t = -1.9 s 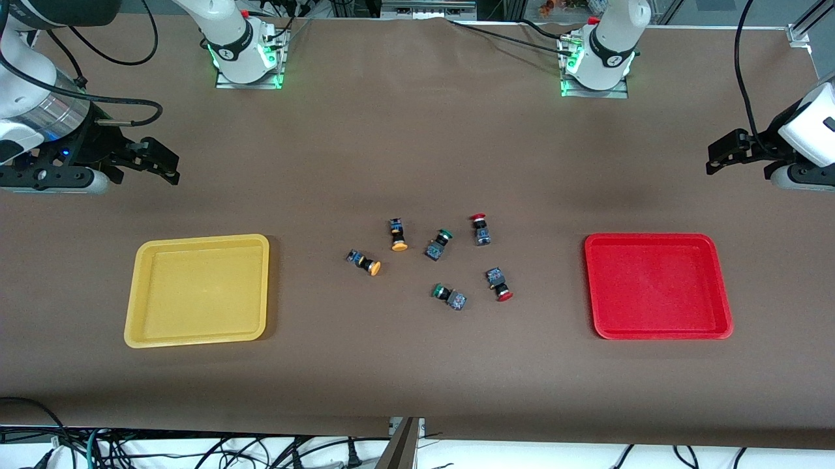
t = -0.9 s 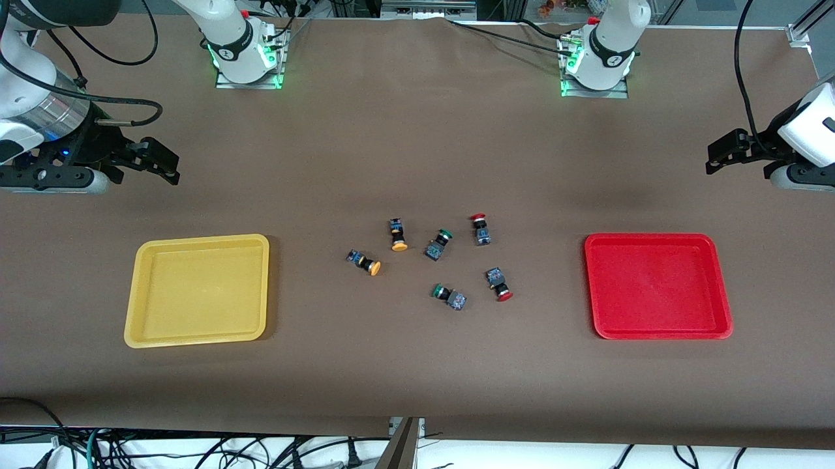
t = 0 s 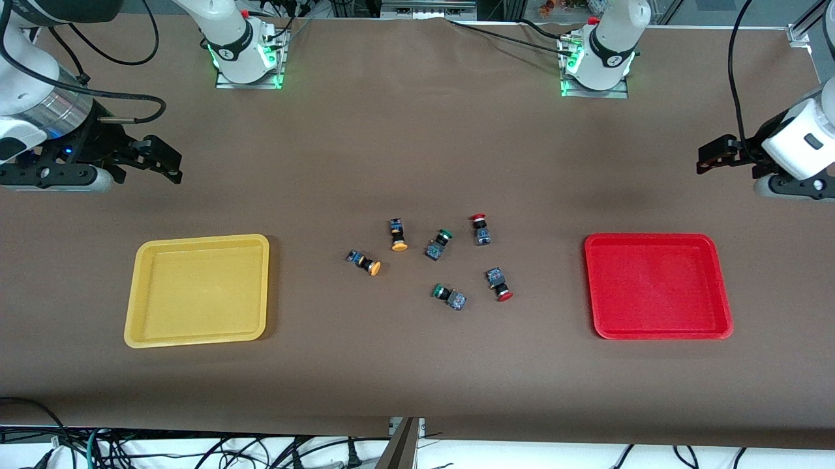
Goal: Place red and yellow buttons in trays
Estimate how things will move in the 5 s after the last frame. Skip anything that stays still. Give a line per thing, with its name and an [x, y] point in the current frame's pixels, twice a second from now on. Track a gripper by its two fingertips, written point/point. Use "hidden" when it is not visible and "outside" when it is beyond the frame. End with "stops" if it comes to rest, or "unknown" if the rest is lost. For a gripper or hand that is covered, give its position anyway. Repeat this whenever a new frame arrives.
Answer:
robot's left gripper: [700, 169]/[751, 173] [658, 189]/[704, 195] [581, 245]/[622, 244] [495, 275]/[530, 266] [479, 283]/[512, 275] [479, 280]/[506, 274] [496, 282]/[511, 279] [586, 285]/[605, 282] [658, 283]/[678, 284] [636, 268]/[653, 271] [609, 272]/[625, 275]
robot's right gripper: [125, 179]/[176, 180] [130, 179]/[181, 179] [129, 179]/[180, 179] [129, 179]/[180, 179] [133, 177]/[185, 176] [189, 202]/[237, 198] [255, 217]/[298, 208] [326, 238]/[360, 222] [340, 260]/[367, 237] [348, 267]/[370, 247] [352, 268]/[361, 259]

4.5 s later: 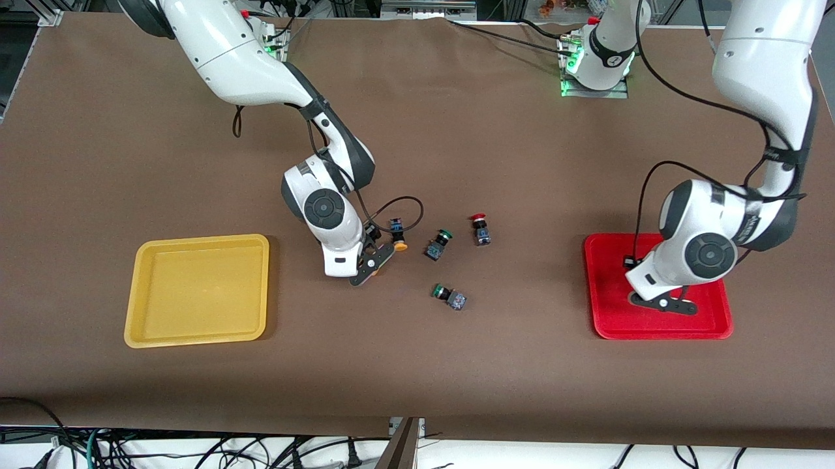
yellow push button: [364, 262] hidden hidden hidden [219, 289] hidden [219, 289] stops
yellow push button: [397, 234] [397, 234] [397, 234] [397, 234] [397, 234] [397, 234] [397, 234] [397, 234] [397, 234] [392, 236] [357, 246]
robot's left gripper: [636, 268]/[653, 271] [609, 272]/[625, 275] [616, 277]/[645, 281] [603, 255]/[641, 259] [519, 231]/[557, 230] [475, 233]/[509, 230] [466, 236]/[499, 232] [469, 234]/[485, 232] [510, 238]/[523, 236] [616, 249]/[630, 249] [686, 267]/[701, 270]
robot's right gripper: [348, 267]/[370, 247] [352, 268]/[361, 259] [290, 274]/[298, 264] [200, 291]/[208, 280] [212, 296]/[223, 283] [218, 292]/[246, 267] [294, 254]/[328, 240] [363, 226]/[397, 219] [381, 221]/[412, 216] [388, 224]/[408, 221] [367, 234]/[379, 231]

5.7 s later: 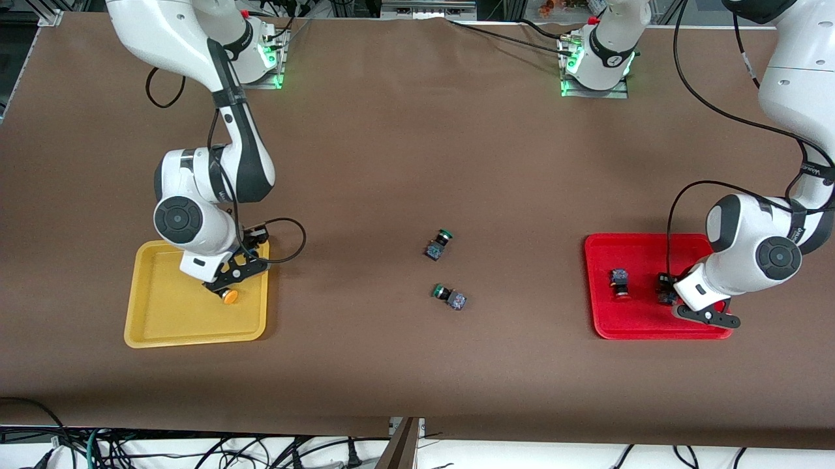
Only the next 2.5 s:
robot's left gripper: [659, 290]/[679, 294] [698, 275]/[744, 284] [726, 239]/[784, 249] [716, 223]/[770, 227] [709, 179]/[762, 179] [709, 174]/[763, 174]
robot's right gripper: [242, 250]/[255, 245] [234, 262]/[247, 257] [232, 265]/[252, 258] [233, 250]/[261, 241] [195, 199]/[238, 186] [160, 178]/[207, 165]

